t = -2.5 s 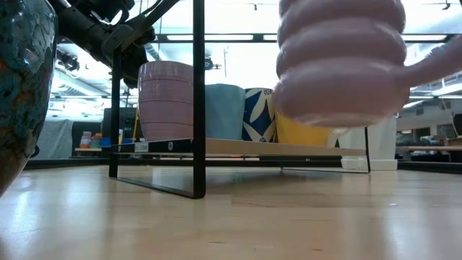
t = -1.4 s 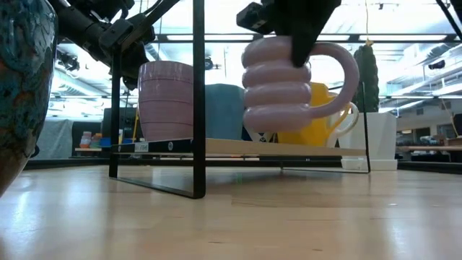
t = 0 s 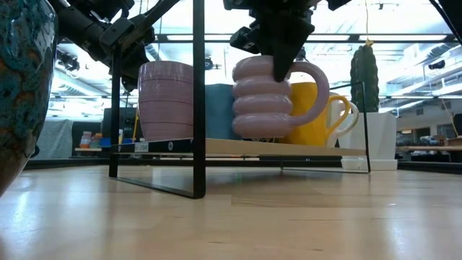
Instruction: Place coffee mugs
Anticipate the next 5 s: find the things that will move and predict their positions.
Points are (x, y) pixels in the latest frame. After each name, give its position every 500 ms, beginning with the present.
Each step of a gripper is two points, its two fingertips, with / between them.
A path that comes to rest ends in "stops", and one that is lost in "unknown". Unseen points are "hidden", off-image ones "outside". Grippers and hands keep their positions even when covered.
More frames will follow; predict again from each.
robot's left gripper: (169, 92)/(168, 86) (169, 91)/(168, 85) (169, 92)/(168, 86) (169, 91)/(168, 85) (169, 92)/(168, 86) (169, 92)/(168, 86) (169, 92)/(168, 86) (167, 90)/(165, 85) (148, 12)/(137, 2) (87, 2)/outside outside
robot's right gripper: (279, 73)/(276, 75) (282, 72)/(279, 73) (282, 71)/(279, 73) (281, 71)/(278, 73) (287, 86)/(281, 88) (287, 87)/(278, 91) (277, 62)/(263, 71) outside/(247, 6) outside outside outside

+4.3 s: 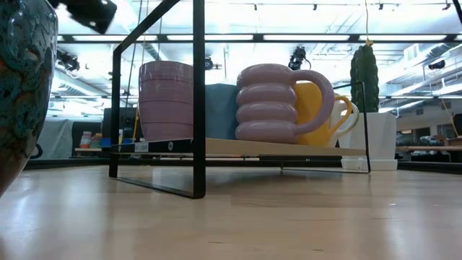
teal and brown glazed mug: (20, 90) (20, 90) (20, 90) (20, 90) (21, 91) (25, 87) (90, 45) hidden (273, 11) (262, 20) (243, 35)
robot's left gripper: (113, 13)/outside outside outside outside outside outside outside outside outside (212, 15)/(206, 15) (193, 26)/(186, 25)

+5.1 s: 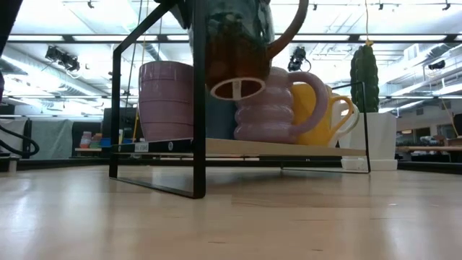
teal and brown glazed mug: (240, 38) (233, 64) (233, 76) (233, 81) stops
robot's left gripper: (195, 25)/(188, 24) (188, 52)/(181, 52) (190, 63)/(182, 62) (197, 62)/(180, 61) (197, 63)/(178, 60) (204, 40)/(178, 39) outside (108, 4)/outside outside outside (118, 29)/(113, 25)
robot's right gripper: outside outside outside outside outside outside outside outside outside (321, 5)/(320, 16) (332, 31)/(331, 41)

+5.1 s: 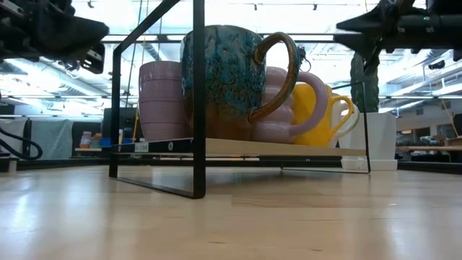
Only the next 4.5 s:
robot's left gripper: (109, 28)/(106, 26) (95, 22)/(95, 22) stops
robot's right gripper: (338, 23)/(335, 33) (341, 41)/(340, 50) (341, 50)/(340, 58) stops

